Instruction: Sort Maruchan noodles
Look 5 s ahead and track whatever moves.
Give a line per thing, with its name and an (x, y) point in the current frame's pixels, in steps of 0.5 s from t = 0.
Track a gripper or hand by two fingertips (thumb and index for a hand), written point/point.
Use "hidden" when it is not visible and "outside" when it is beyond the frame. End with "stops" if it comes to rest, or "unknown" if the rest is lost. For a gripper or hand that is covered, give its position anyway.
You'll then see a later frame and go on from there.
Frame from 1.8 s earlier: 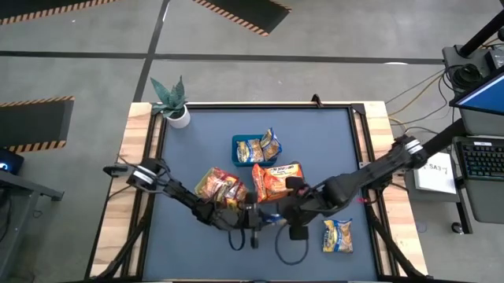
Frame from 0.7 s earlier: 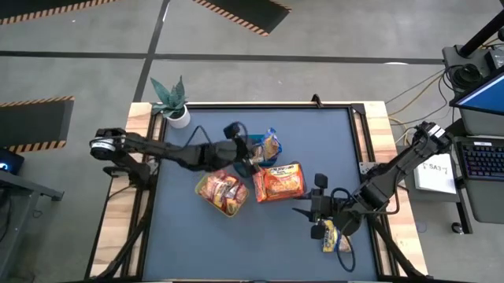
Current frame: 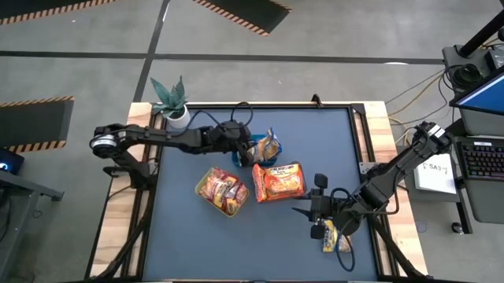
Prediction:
blue and yellow snack bag: (261, 147) (260, 147) (253, 143) (250, 142) (248, 146) stops
blue and yellow snack bag: (338, 236) (338, 236) (338, 236) (338, 236) (338, 236) (338, 236) (338, 236) (338, 236) (326, 239) (313, 244) (301, 242)
robot's left gripper: (256, 142)/(256, 142) (255, 141)/(256, 143) (249, 131)/(252, 137) (247, 130)/(249, 136) (247, 137)/(247, 137) (246, 142)/(246, 142) (251, 154)/(251, 154) (246, 202)/(246, 202) (245, 204)/(245, 204) (248, 208)/(248, 208) (252, 216)/(252, 216)
robot's right gripper: (292, 208)/(293, 200) (292, 208)/(293, 200) (292, 208)/(293, 200) (292, 207)/(293, 200) (292, 206)/(293, 198) (292, 205)/(293, 197) (293, 218)/(293, 211) (330, 254)/(331, 252) (331, 247)/(331, 246) (286, 238)/(286, 238) (328, 253)/(329, 253)

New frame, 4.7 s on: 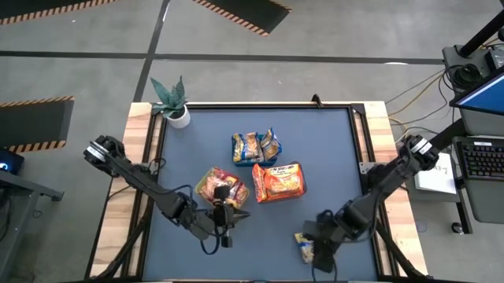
blue and yellow snack bag: (310, 246) (295, 240) (279, 234) (277, 233) (277, 233) (276, 232) (275, 232) (273, 230) (272, 230) (272, 232) (272, 234)
robot's left gripper: (249, 213)/(249, 213) (252, 217)/(252, 217) (257, 231)/(257, 231) (266, 239)/(266, 239) (266, 240)/(266, 240) (265, 239)/(265, 239) (264, 239)/(264, 239) (265, 239)/(265, 239) (265, 239)/(265, 239) (259, 236)/(259, 236) (246, 223)/(246, 223)
robot's right gripper: (309, 252)/(309, 251) (309, 242)/(310, 241) (296, 235)/(296, 234) (298, 231)/(298, 230) (295, 234)/(300, 226) (287, 232)/(293, 221) (277, 242)/(280, 230) (275, 235)/(276, 225) (273, 232)/(274, 227) stops

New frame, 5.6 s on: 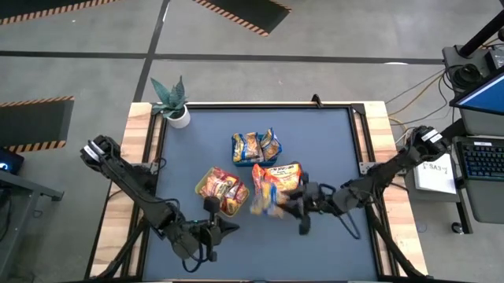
blue and yellow snack bag: (268, 200) (265, 158) (263, 135) (262, 138) stops
robot's left gripper: (239, 226)/(239, 226) (237, 223)/(237, 223) (232, 215)/(232, 215) (226, 209)/(226, 209) (226, 209)/(226, 209) (224, 209)/(224, 209) (216, 183)/(216, 183) (205, 166)/(205, 166) (197, 162)/(197, 162) (197, 165)/(197, 165) (196, 167)/(196, 167)
robot's right gripper: (276, 205)/(276, 199) (270, 144)/(274, 140) (261, 138)/(265, 135) (257, 140)/(262, 138) (253, 144)/(262, 139) (269, 156)/(277, 147) (273, 185)/(273, 173) (293, 174)/(292, 162) (309, 172)/(308, 160) (312, 177)/(309, 165) (315, 177)/(313, 165)

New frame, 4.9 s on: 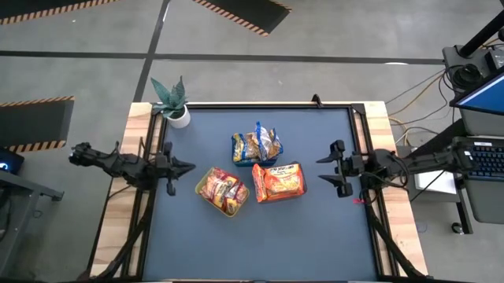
human hand: outside outside (23, 226)/(26, 233) (20, 192)/(19, 196) (17, 148)/(11, 151) outside outside outside outside outside outside

